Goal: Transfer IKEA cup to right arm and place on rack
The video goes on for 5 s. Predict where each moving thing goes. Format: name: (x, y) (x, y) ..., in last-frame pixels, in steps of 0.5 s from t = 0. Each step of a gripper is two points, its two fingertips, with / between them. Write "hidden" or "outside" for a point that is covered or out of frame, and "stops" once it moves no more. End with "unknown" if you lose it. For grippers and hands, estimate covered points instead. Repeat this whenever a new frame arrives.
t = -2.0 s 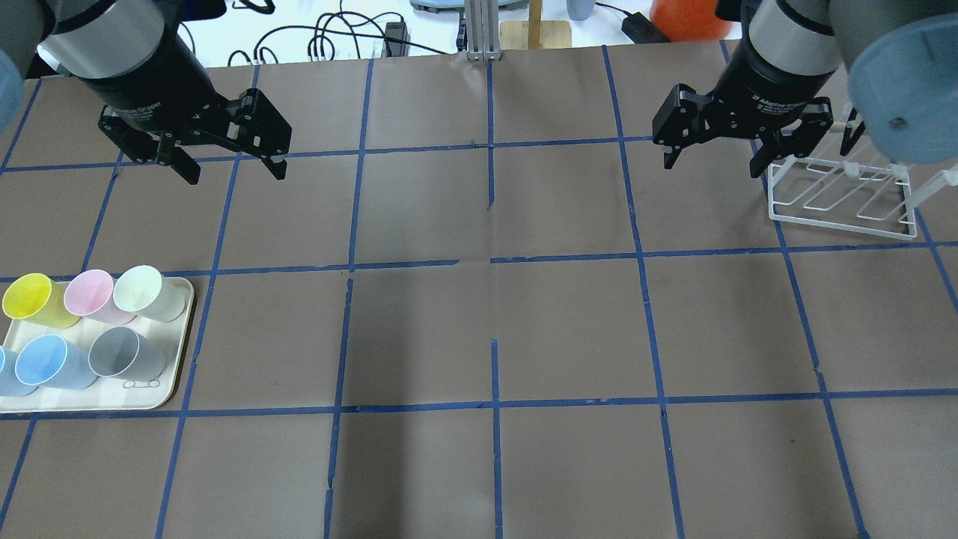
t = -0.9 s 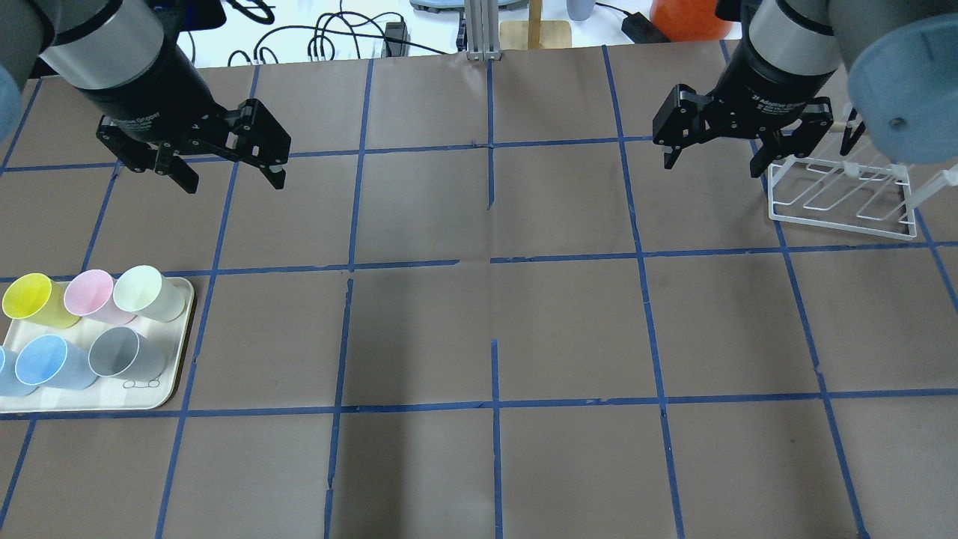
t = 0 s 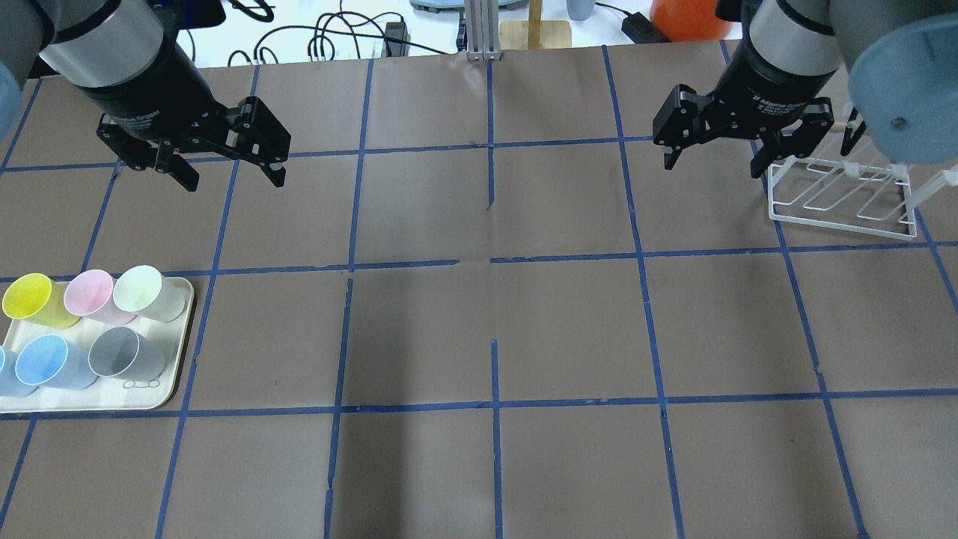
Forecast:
robot's left gripper: (200, 183)/(280, 179) (192, 187)/(272, 183) (120, 188)/(201, 182) outside/(44, 212) outside outside outside outside outside outside outside

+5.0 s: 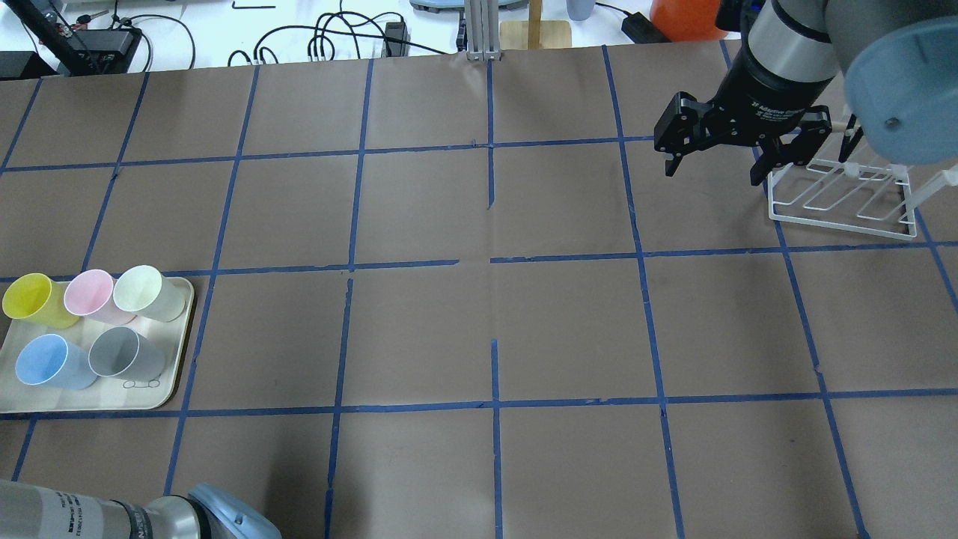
light blue cup: hidden hidden hidden (256, 85) (334, 70) (423, 53) (438, 54) (444, 58) (445, 58) (444, 55) (440, 52)
robot's left gripper: outside outside (50, 174)/(51, 174) (233, 109)/(234, 107) (354, 44)/(353, 43) (440, 72)/(440, 70) (448, 78)/(447, 77) (457, 83)/(457, 81) (459, 84)/(459, 82) (459, 84)/(458, 82) (462, 91)/(458, 80)
robot's right gripper: (671, 168)/(748, 177) (635, 147)/(703, 178) (604, 82)/(645, 154) (579, 12)/(594, 105) (555, 24)/(566, 117) (519, 29)/(529, 120) (515, 20)/(521, 105) outside/(513, 73) (481, 7)/(481, 85) (467, 18)/(467, 82) (464, 17)/(464, 74)

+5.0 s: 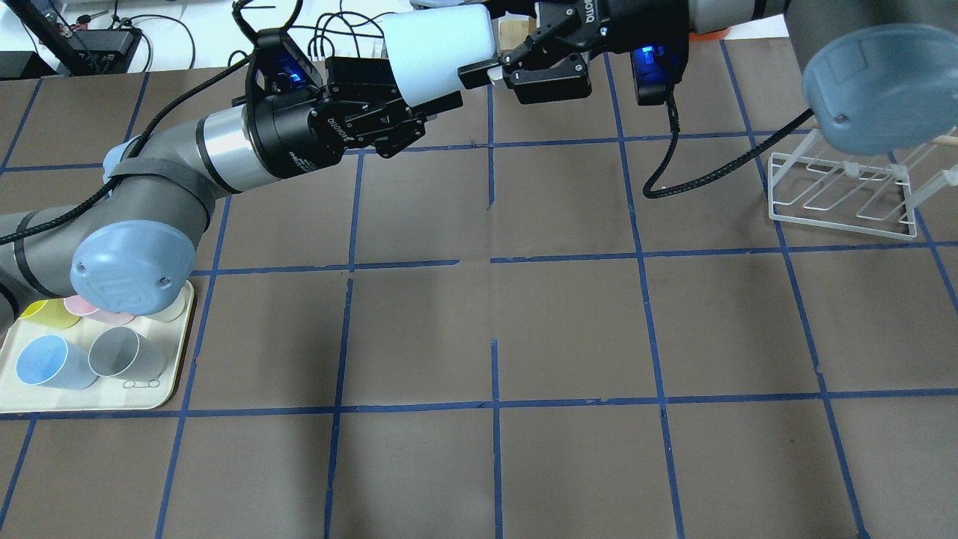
light blue cup: (439, 52) (452, 46) (470, 44) (498, 53) (557, 95) (660, 161) (738, 154) (814, 138) (854, 145) (855, 152) (853, 153)
robot's left gripper: (461, 88)/(459, 82) (457, 111)/(438, 63) (455, 122)/(440, 69) (453, 129)/(442, 77) (425, 158)/(437, 120) (296, 172)/(345, 155) (150, 183)/(225, 177) (155, 177)/(234, 172) (165, 148)/(244, 147) stops
robot's right gripper: (464, 17)/(464, 74) (472, 14)/(471, 70) (497, 25)/(496, 79) (522, 34)/(522, 87) (576, 62)/(582, 117) (655, 121)/(688, 166) (746, 147)/(801, 167) (810, 109)/(872, 117) (844, 116)/(899, 128) (845, 116)/(895, 133) (845, 119)/(893, 137)

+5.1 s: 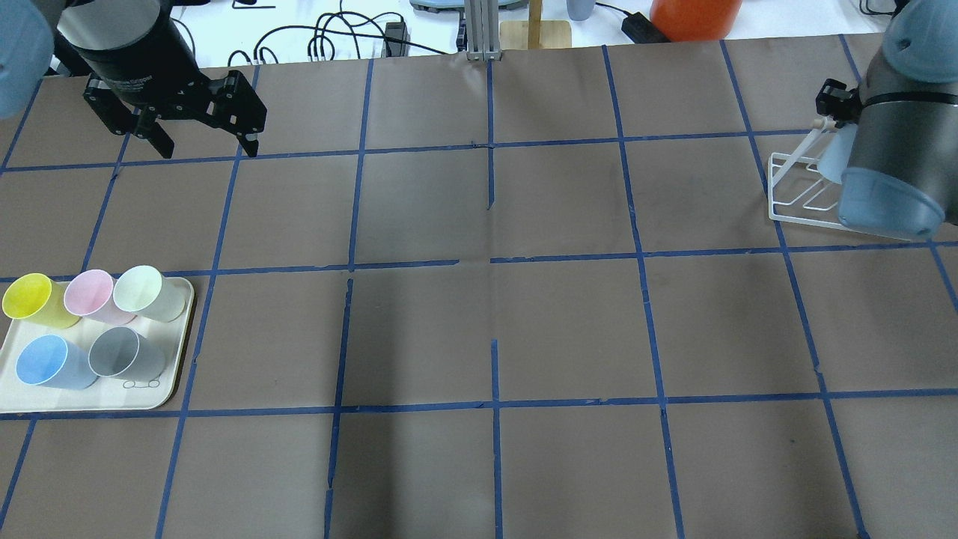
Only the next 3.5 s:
light blue cup: (853, 153) (853, 153) (856, 157) (851, 167) (844, 179) stops
robot's right gripper: (845, 120)/(893, 137) (846, 118)/(893, 136) (850, 125)/(896, 143) (844, 120)/(909, 145) (847, 110)/(918, 135) (803, 140)/(885, 161) (705, 177)/(789, 191) (653, 213)/(734, 218)

